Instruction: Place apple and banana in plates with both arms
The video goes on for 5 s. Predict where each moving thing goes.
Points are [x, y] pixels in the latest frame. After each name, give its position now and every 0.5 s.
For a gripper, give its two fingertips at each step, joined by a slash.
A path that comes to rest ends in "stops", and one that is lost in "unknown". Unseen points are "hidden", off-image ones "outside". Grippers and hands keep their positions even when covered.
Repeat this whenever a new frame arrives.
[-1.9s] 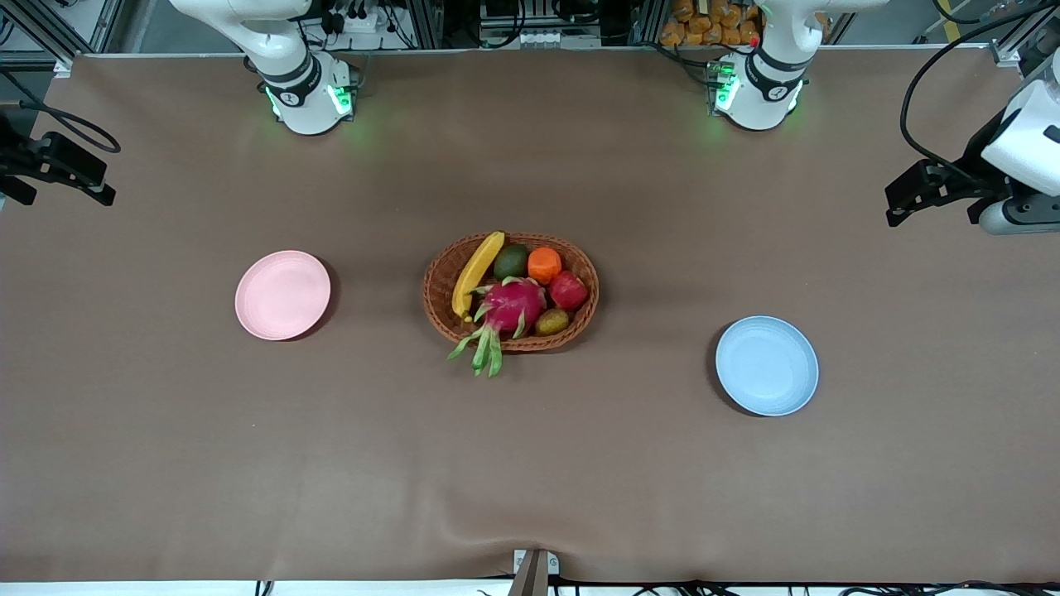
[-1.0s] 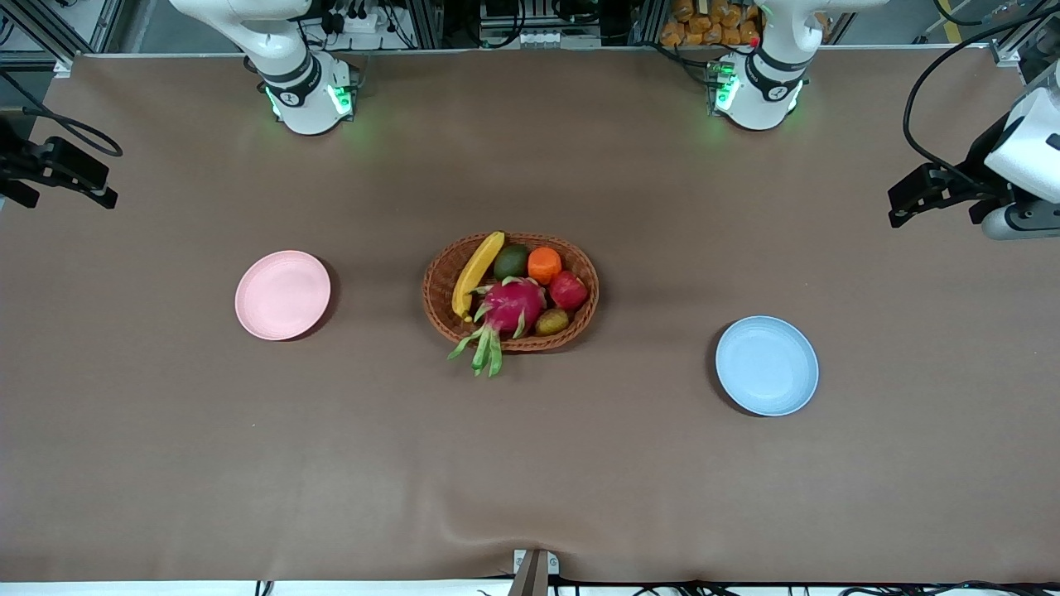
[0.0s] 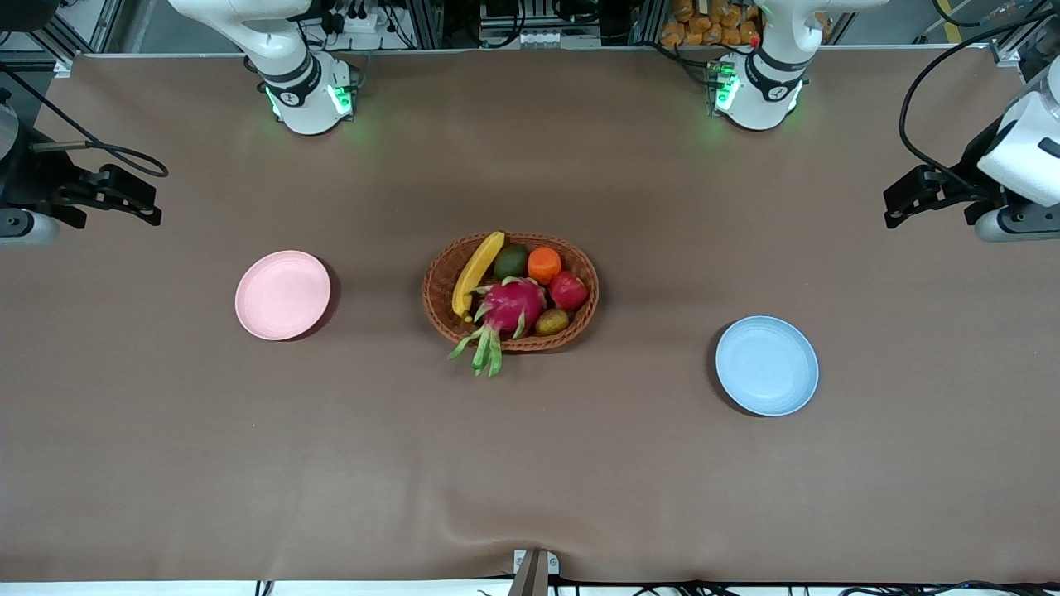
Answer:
robot's left gripper: [891, 223]/[965, 218] [873, 231]/[945, 226] [840, 237]/[908, 230] [773, 249]/[837, 237] [678, 268]/[733, 250] [592, 282]/[639, 261] [569, 286]/[613, 266] [550, 295]/[591, 274] [545, 300]/[585, 280] stops

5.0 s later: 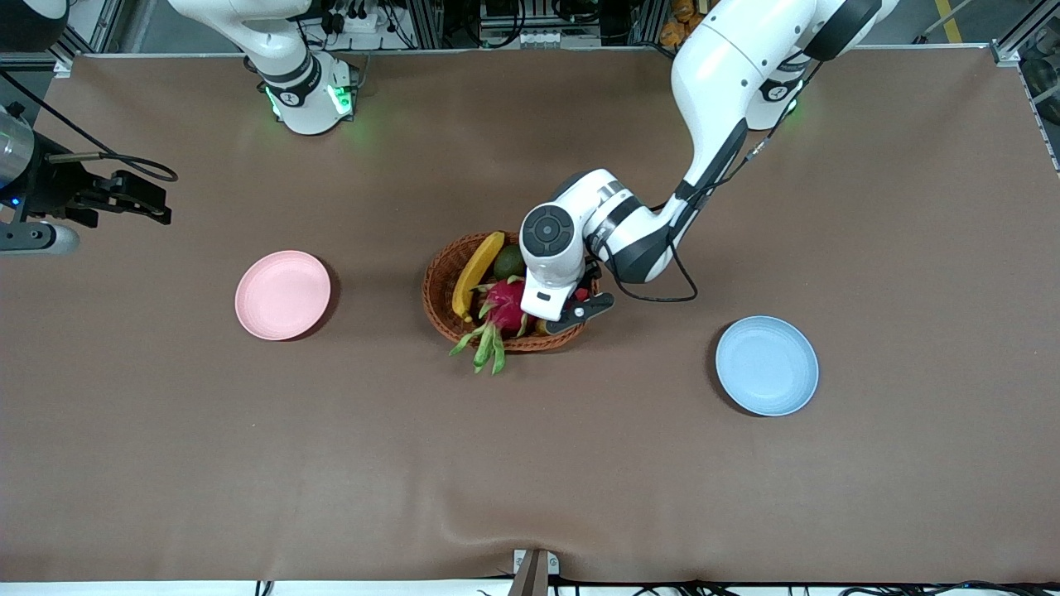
robot's left gripper: [547, 302]/[583, 284] [547, 303]/[583, 285] [550, 301]/[586, 283] [553, 298]/[589, 280] [551, 295]/[586, 277] [552, 297]/[586, 280] [554, 297]/[580, 284] [554, 297]/[579, 285] [555, 298]/[580, 285] [606, 304]/[634, 290] [714, 327]/[745, 315]
robot's right gripper: [99, 220]/[166, 217] [99, 220]/[166, 217] [100, 220]/[167, 217] [103, 220]/[170, 216] [104, 218]/[171, 215] [112, 217]/[178, 213] [114, 218]/[180, 213] [115, 218]/[181, 214] [116, 218]/[182, 214] [121, 222]/[186, 218] [213, 215]/[272, 218]

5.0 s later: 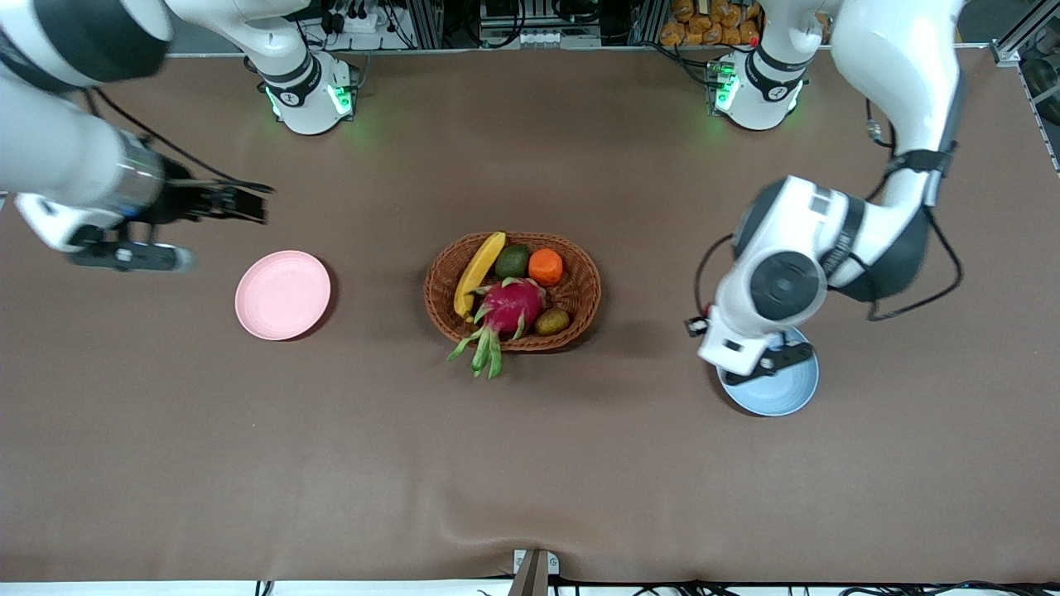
yellow banana: [475, 273] [475, 273] [475, 273] [475, 273] [475, 273] [475, 273] [476, 272] [471, 267] [430, 263] [347, 276] [272, 286]
robot's left gripper: [708, 326]/[739, 314] [749, 335]/[779, 323] [762, 354]/[791, 344] [760, 360]/[790, 351] [751, 364]/[795, 351] [748, 368]/[796, 352] [745, 359]/[798, 342] [784, 326]/[843, 310] [806, 279]/[871, 264] [830, 267]/[898, 256] [875, 254]/[944, 247]
robot's right gripper: [202, 215]/[262, 217] [323, 231]/[370, 247] [399, 233]/[437, 253] [442, 249]/[472, 271] [448, 253]/[477, 274] [461, 256]/[486, 274] [468, 263]/[484, 275] [470, 257]/[484, 267] [422, 248]/[438, 258] [333, 269]/[352, 276] [254, 279]/[272, 284]

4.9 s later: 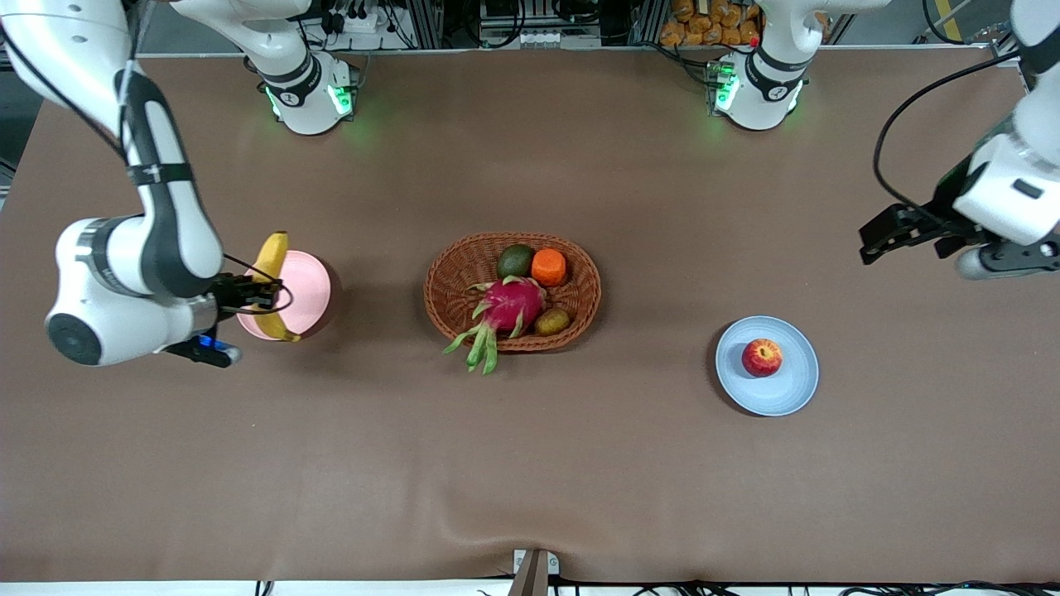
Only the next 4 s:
robot's left gripper: [867, 259]/[936, 252] [878, 234]/[948, 228] [885, 234]/[955, 227] [890, 230]/[961, 224] [897, 225]/[968, 218] [897, 220]/[968, 213] [895, 208]/[967, 203] stops
robot's right gripper: [260, 278]/[278, 283] [270, 281]/[286, 285] [260, 277]/[287, 283] [225, 298]/[268, 303] [158, 314]/[212, 314] [67, 216]/[137, 213] [67, 186]/[137, 186] [83, 190]/[156, 188] [76, 193]/[150, 187]

